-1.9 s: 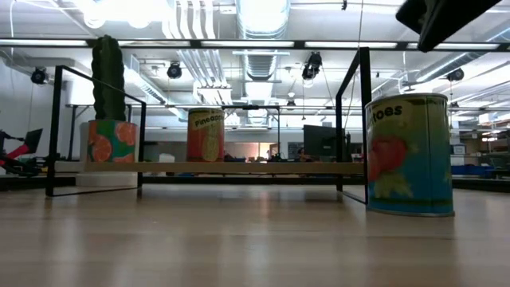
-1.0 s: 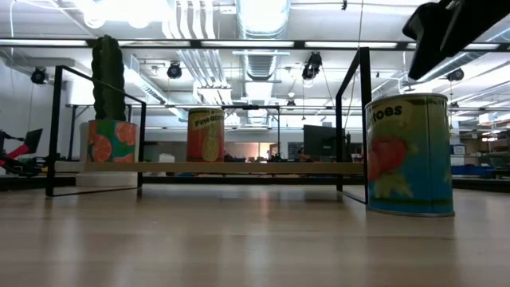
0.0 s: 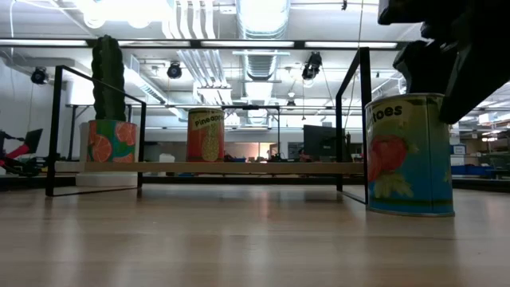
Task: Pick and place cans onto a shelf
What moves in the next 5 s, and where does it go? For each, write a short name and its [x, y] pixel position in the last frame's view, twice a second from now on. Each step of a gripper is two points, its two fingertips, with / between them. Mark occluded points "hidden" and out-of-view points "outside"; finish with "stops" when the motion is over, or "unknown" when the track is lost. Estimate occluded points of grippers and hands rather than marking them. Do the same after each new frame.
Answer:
blue tomatoes can: [410, 155] [406, 155] [403, 154] [385, 109] [344, 50] [251, 40] [230, 63] [226, 94] [222, 125] [217, 128] [217, 128]
robot's right gripper: [447, 122]/[412, 127] [434, 131]/[404, 133] [430, 136]/[405, 137] [429, 99]/[401, 116] outside/[353, 41] [271, 2]/[268, 28] [230, 74]/[234, 82] [234, 96]/[239, 100] [230, 113]/[237, 115] [225, 103]/[233, 106] [222, 57]/[227, 67]

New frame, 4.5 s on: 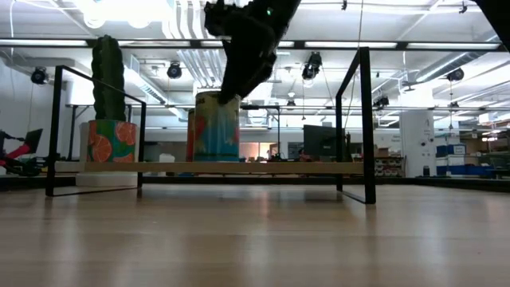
blue tomatoes can: [217, 128] [217, 128] [217, 128] [217, 128] [205, 128] [198, 128] [198, 128] [190, 131] stops
robot's right gripper: [225, 103]/[233, 106] [222, 57]/[227, 67] [227, 63]/[230, 69] [224, 96]/[224, 96] [212, 104]/[212, 104] [220, 78]/[220, 78] [217, 109]/[217, 109] [212, 105]/[212, 105] [229, 67]/[229, 67] [256, 2]/[256, 3] outside

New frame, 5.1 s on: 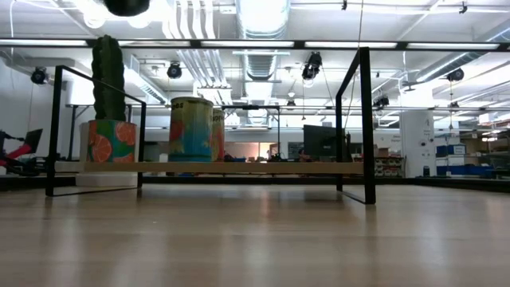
green oranges can: hidden hidden hidden hidden hidden hidden hidden [158, 125] [243, 139] [239, 140] [240, 143]
robot's left gripper: outside outside outside outside outside outside outside [206, 25]/[199, 7] [227, 5]/outside [263, 68]/[252, 60] [257, 87]/[251, 83]

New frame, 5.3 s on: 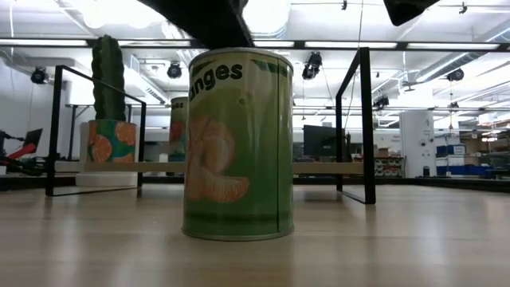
robot's left gripper: [261, 67]/[256, 65] [269, 32]/[266, 24] [255, 49]/[250, 33] [251, 54]/[242, 30] [244, 69]/[234, 39] [250, 71]/[243, 43] [253, 65]/[242, 16] [258, 81]/[251, 48] [266, 68]/[261, 38] [250, 88]/[246, 68] [251, 104]/[251, 87]

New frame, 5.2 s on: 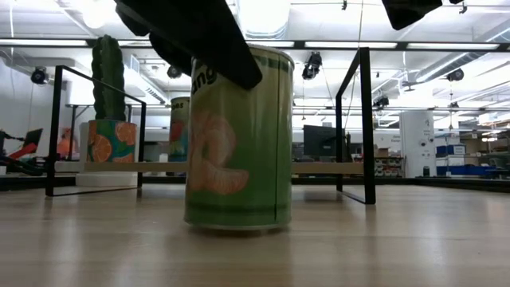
green oranges can: [240, 137] [234, 94] [220, 111] [222, 113] [221, 114] [221, 114] [221, 114] [221, 114] [221, 114] [221, 115] [222, 122]
robot's left gripper: [252, 99]/[255, 82] [214, 74]/[242, 60] [211, 94]/[240, 89] [211, 95]/[241, 92] stops

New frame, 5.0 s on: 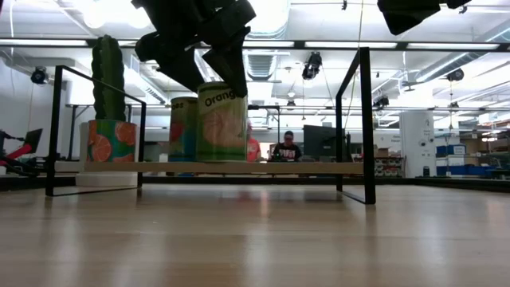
green oranges can: [222, 122] [222, 122] [222, 122] [222, 122] [222, 122] [222, 122] [222, 122] [194, 121] [180, 121] stops
robot's left gripper: [209, 96]/[242, 94] [215, 26]/[240, 20] outside/[195, 1] outside outside [152, 29]/[152, 29] stops
robot's right gripper: [381, 5]/[381, 5] outside [307, 4]/[307, 4] [293, 39]/[293, 39] [296, 45]/[296, 45] [273, 66]/[273, 66] [257, 117]/[257, 117] [220, 111]/[220, 111] [196, 90]/[196, 90] [206, 87]/[206, 87] [188, 121]/[188, 121]

